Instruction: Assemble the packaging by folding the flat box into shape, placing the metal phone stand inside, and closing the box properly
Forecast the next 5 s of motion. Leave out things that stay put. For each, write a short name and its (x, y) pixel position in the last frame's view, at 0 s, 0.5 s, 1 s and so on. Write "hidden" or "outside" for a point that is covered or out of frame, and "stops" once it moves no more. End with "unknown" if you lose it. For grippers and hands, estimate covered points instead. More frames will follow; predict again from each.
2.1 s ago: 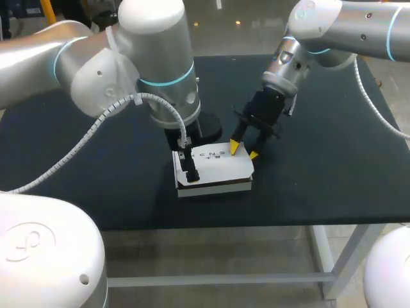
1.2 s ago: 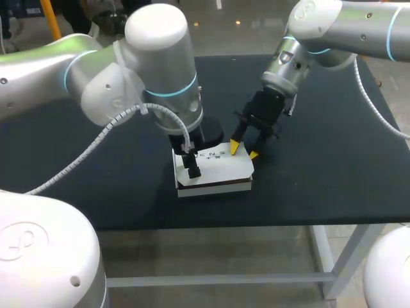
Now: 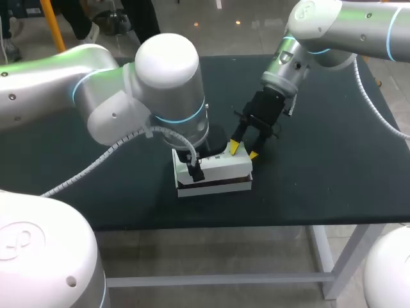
robot's left gripper: (196, 166) (197, 168) (198, 171) (196, 174) (196, 175) (196, 176) (196, 176) (197, 176) (197, 176) (191, 169) (182, 173)
robot's right gripper: (242, 156) (243, 156) (243, 156) (246, 156) (249, 155) (249, 156) (248, 165) (250, 170) stops

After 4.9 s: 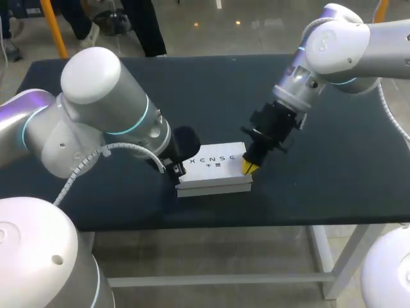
robot's left gripper: (182, 171) (184, 175) (185, 178) (185, 178) (184, 181) (188, 177) (196, 179) (199, 179) (204, 193) (211, 205) (221, 209)
robot's right gripper: (248, 170) (248, 171) (248, 176) (247, 174) (249, 175) (248, 165) (270, 144) (277, 142) (304, 135) (317, 137) (324, 138)

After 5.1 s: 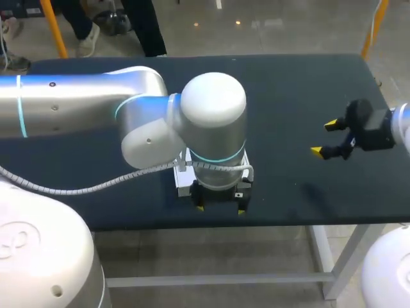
white cardboard box: (212, 168) (211, 165) (210, 161) (208, 148) (206, 134) (205, 119) (203, 103) (201, 89) (199, 78) stops
robot's left gripper: (221, 207) (218, 196) (214, 182) (212, 166) (209, 151) (207, 134) (205, 117) (202, 101) (199, 91) (197, 92) (186, 100)
robot's right gripper: (324, 138) (330, 136) stops

